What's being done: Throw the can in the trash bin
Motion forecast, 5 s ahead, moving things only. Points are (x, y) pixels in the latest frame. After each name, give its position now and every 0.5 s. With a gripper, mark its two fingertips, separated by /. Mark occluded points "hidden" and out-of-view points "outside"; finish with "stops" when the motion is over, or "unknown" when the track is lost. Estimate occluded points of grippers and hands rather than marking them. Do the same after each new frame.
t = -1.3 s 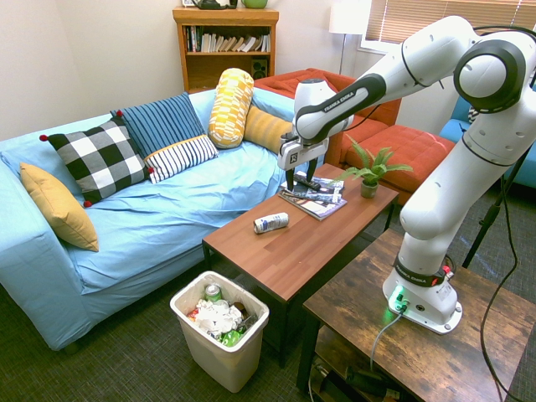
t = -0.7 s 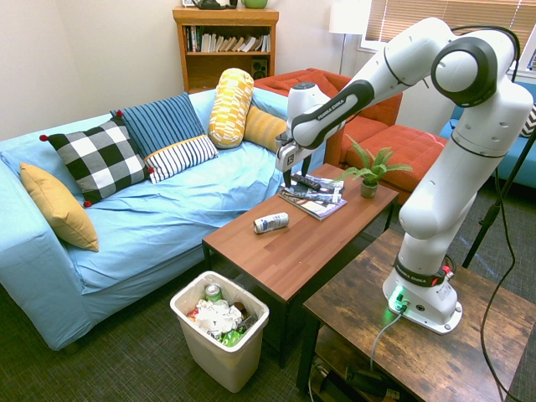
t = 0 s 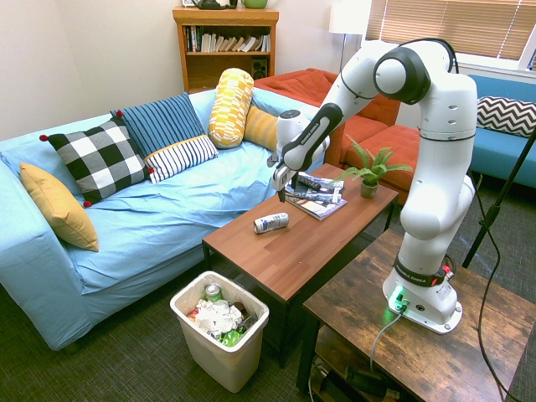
white and silver can: (271, 223) (271, 223) (271, 223) (271, 223) (271, 222) (272, 221) (271, 218) (252, 219) (226, 254) (216, 276) (214, 278)
robot gripper: (282, 202)/(293, 188) (278, 212)/(285, 199) (275, 223)/(277, 209) (273, 230)/(274, 217) (272, 230)/(274, 216) (271, 229)/(275, 216) (267, 223)/(270, 215) (249, 224)/(252, 216) (224, 263)/(227, 253) (213, 287)/(217, 276) (212, 290)/(216, 278)

